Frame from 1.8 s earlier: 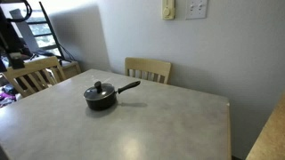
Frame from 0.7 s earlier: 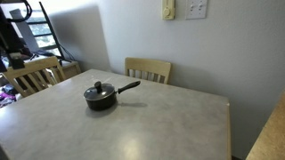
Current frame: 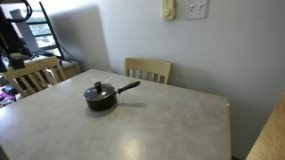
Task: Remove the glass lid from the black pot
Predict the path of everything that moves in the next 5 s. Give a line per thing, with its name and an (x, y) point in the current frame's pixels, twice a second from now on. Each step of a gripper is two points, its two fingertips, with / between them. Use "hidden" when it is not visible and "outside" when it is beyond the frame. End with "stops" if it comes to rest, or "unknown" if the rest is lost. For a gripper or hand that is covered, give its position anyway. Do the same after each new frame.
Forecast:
gripper: (21, 67)/(3, 71) (21, 67)/(3, 71) (43, 59)/(22, 67) (68, 54)/(47, 62) (72, 56)/(51, 63) (69, 65)/(46, 69) (71, 74)/(46, 75) (86, 73)/(65, 75) (95, 81)/(76, 84) (97, 81)/(79, 84) (106, 82)/(89, 86)

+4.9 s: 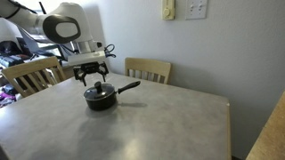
gripper: (104, 81)/(87, 86) (109, 78)/(94, 83) (108, 79)/(93, 83) (106, 83)/(91, 87) (105, 87)/(93, 90) (103, 87)/(96, 89) (101, 87)/(94, 88) (99, 76)/(91, 78) (102, 77)/(86, 80) (104, 84)/(88, 87) (106, 85)/(92, 88)

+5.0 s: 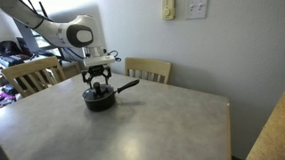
glass lid with black knob: (98, 92) (100, 91) (102, 90) (100, 87) (100, 81) (99, 75) (112, 81) (133, 100) (141, 116) (136, 128) (136, 130)
gripper: (106, 85)/(92, 88) (104, 86)/(98, 88) (104, 86)/(98, 88) (103, 83)/(97, 85) (102, 76)/(95, 78) (102, 69)/(95, 71) (114, 73)/(106, 76) (136, 92)/(128, 96) (143, 109)/(136, 114) (138, 121)/(132, 126) (137, 126)/(131, 131)

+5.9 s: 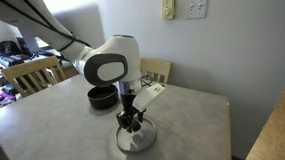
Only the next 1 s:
gripper: (140, 123)/(131, 133) (144, 114)/(131, 127) (140, 97)/(125, 108)

